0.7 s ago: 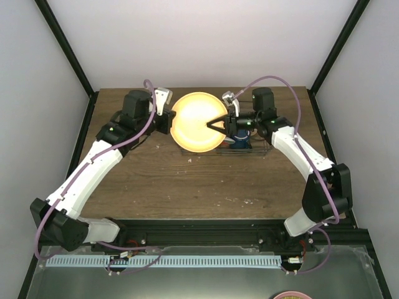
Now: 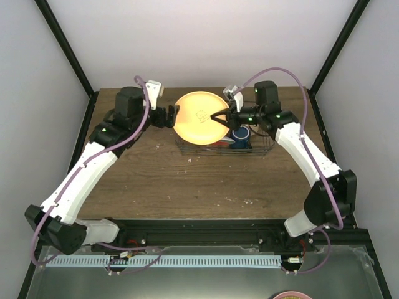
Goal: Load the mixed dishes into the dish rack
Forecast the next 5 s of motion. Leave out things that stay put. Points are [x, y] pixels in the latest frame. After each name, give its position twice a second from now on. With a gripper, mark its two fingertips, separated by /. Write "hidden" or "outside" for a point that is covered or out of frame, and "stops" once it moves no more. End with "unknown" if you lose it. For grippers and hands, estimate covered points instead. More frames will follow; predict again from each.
yellow plate: [202, 118] [201, 137] [209, 136] [211, 133] [212, 135] [211, 141] stops
robot's left gripper: [154, 100]/[179, 107] [128, 86]/[157, 90] [132, 89]/[160, 93] [133, 90]/[162, 93] [134, 92]/[162, 95] [135, 93]/[162, 96] [136, 94]/[163, 97] [137, 93]/[164, 96] [121, 89]/[146, 85] [115, 100]/[137, 93] [118, 104]/[139, 99]
robot's right gripper: [211, 117]/[212, 115] [210, 134]/[211, 131] [221, 131]/[223, 128] [223, 121]/[224, 118] [223, 132]/[224, 129] [219, 137]/[220, 134] [215, 144]/[218, 135] [210, 135]/[218, 115] [223, 84]/[247, 69] [286, 86]/[308, 91] [289, 105]/[310, 112]

